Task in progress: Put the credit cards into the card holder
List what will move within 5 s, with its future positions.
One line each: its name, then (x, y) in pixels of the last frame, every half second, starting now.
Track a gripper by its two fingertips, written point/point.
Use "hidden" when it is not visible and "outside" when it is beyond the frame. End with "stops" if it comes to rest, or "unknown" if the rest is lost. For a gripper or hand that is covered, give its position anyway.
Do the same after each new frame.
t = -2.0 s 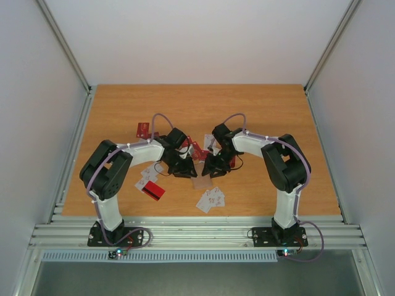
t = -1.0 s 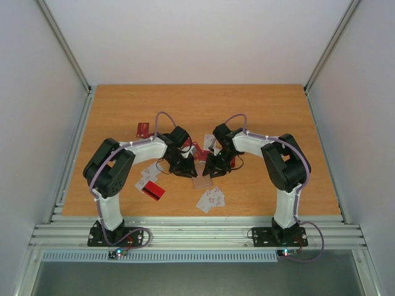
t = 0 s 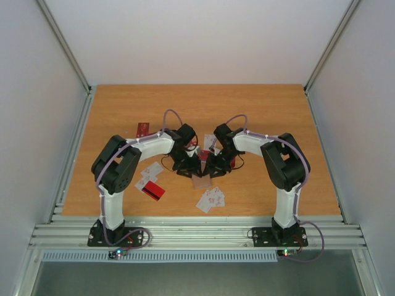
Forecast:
tan leather card holder: (201, 176) (198, 176) (194, 176) stops
robot's left gripper: (194, 178)/(203, 177) (189, 176)/(198, 176) (183, 172)/(189, 173) (181, 174)/(185, 174) (184, 174)/(187, 174) (188, 174)/(191, 174) stops
robot's right gripper: (203, 176)/(207, 176) (199, 177)/(204, 177) (198, 176)/(202, 177) (198, 176)/(202, 177) (198, 176)/(202, 177) (198, 176)/(201, 177) (197, 176)/(201, 176) (200, 172)/(205, 170) (192, 172)/(195, 171) stops

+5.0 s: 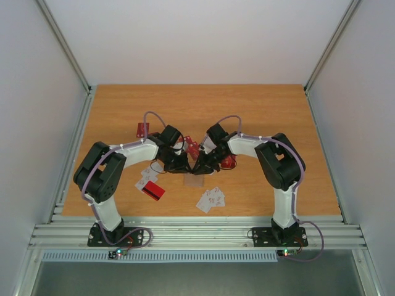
robot's left gripper: (189, 172)/(192, 171) (188, 172)/(191, 171) (188, 172)/(191, 171) (186, 171)/(191, 171) (187, 171)/(191, 170) (191, 171)/(194, 171) (192, 174)/(193, 175) (190, 172)/(193, 172) (192, 174)/(195, 174) (194, 175)/(196, 175) (196, 176)/(196, 176)

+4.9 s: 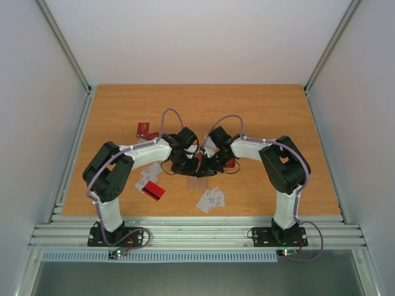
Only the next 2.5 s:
robot's left gripper: (196, 176)/(196, 176) (196, 178)/(196, 178) (196, 180)/(196, 180) (192, 181)/(196, 182) (182, 170)/(188, 172) (151, 137)/(174, 144)
robot's right gripper: (197, 177)/(197, 177) (198, 177)/(198, 177) (198, 178)/(198, 178) (197, 178)/(199, 177) (198, 170)/(206, 165) (215, 137)/(232, 126)

